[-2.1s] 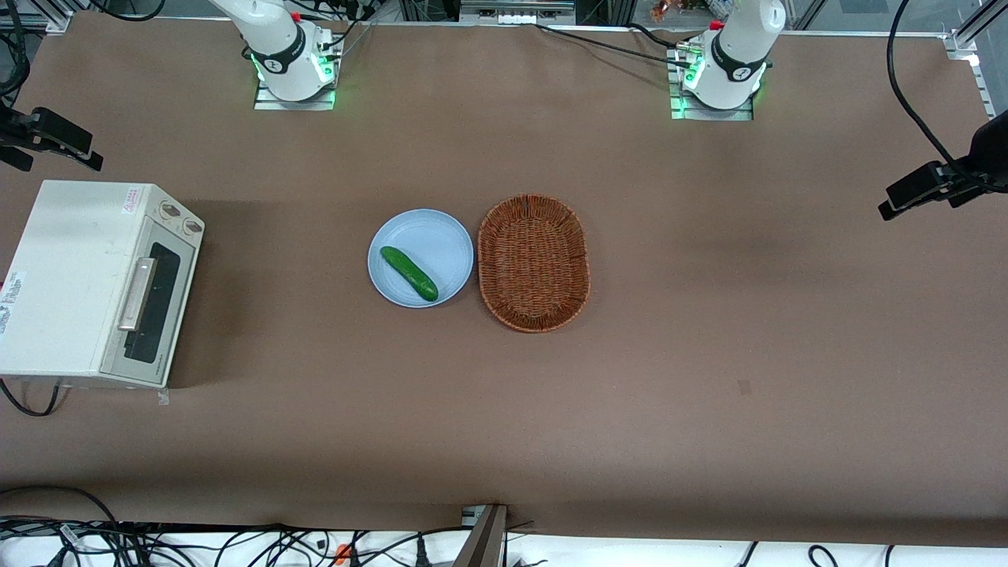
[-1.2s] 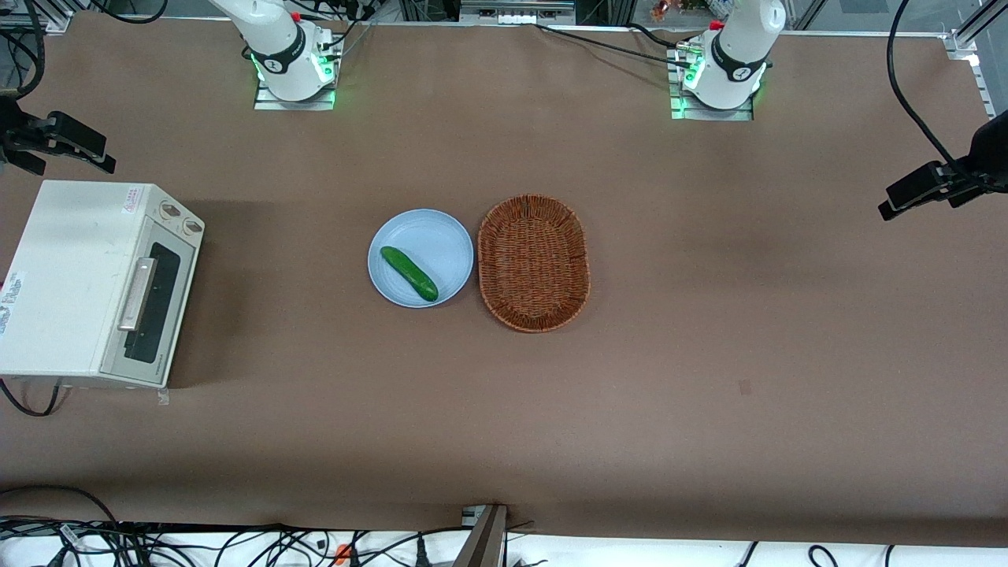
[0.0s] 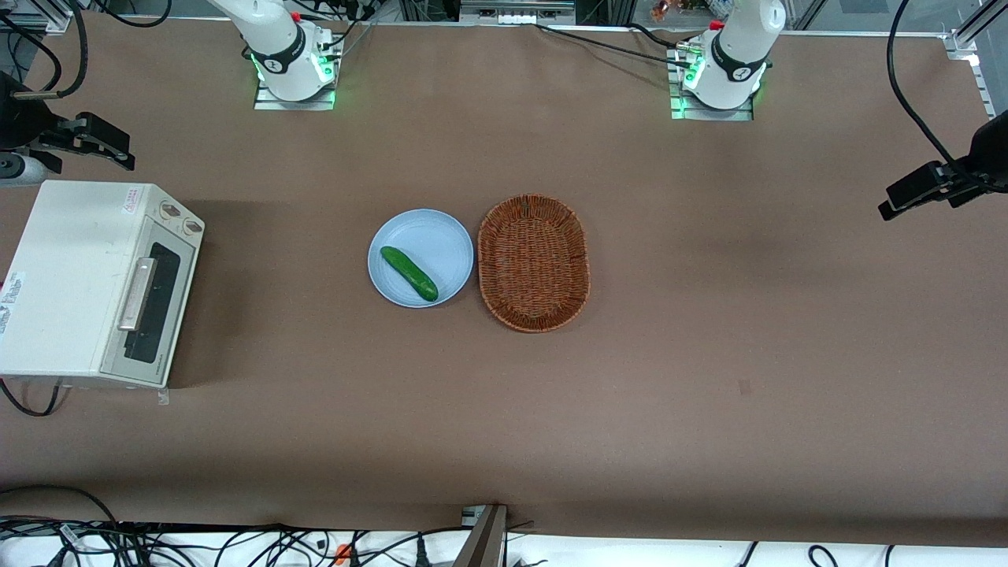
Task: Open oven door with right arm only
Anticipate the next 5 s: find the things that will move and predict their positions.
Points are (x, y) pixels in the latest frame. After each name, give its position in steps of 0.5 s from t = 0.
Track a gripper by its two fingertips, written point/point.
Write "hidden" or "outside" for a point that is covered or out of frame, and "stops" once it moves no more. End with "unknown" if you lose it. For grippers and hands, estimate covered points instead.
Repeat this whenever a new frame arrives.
gripper: (64, 168)/(130, 165) (66, 169)/(132, 166) (66, 169)/(132, 166) (98, 184)/(156, 181) (184, 220)/(199, 219) (184, 248)/(184, 248) (158, 263)/(158, 263) (145, 274)/(145, 274) (135, 279)/(136, 279) (138, 280)/(138, 280) (148, 282)/(149, 282)

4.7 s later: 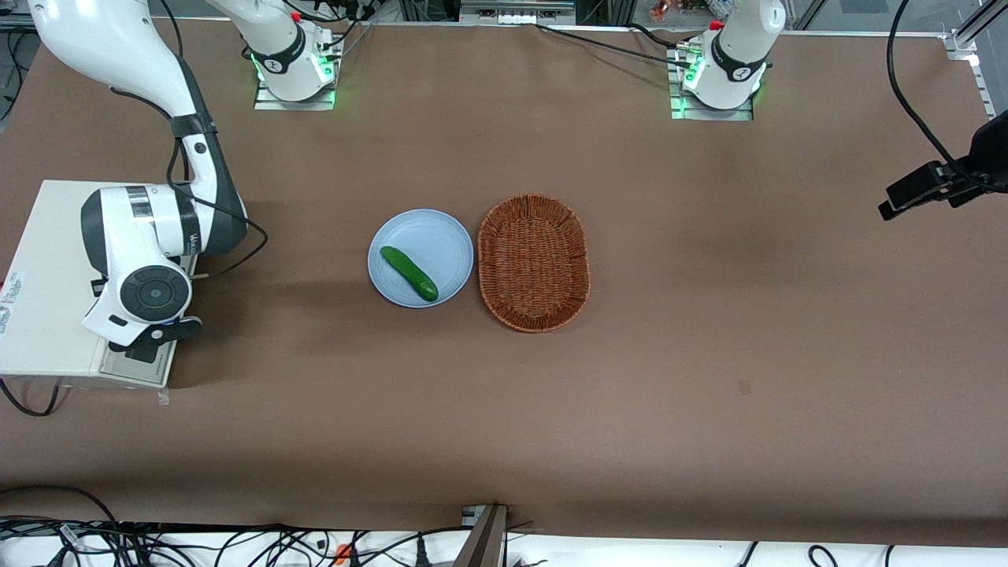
oven door with glass window: (148, 301) (160, 301) (173, 302) (192, 306) (203, 310) (210, 313) (215, 315) stops
gripper: (139, 280)/(139, 280) (160, 284)/(161, 284) (204, 292)/(205, 292) (234, 302)/(234, 302) (254, 314)/(254, 314) (261, 318)/(262, 318) (261, 315)/(262, 315) (263, 319)/(264, 319) (235, 308)/(248, 308) (168, 284)/(219, 284) (99, 231)/(158, 234)

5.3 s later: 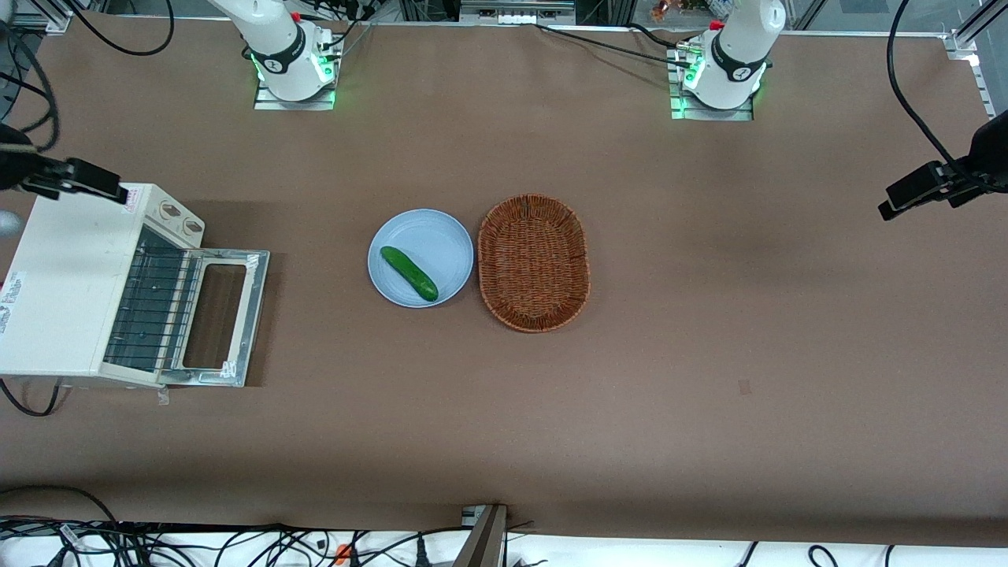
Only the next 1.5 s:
gripper: (62, 194)/(124, 198) (36, 151)/(98, 156) (33, 147)/(96, 152) (23, 152)/(88, 156)

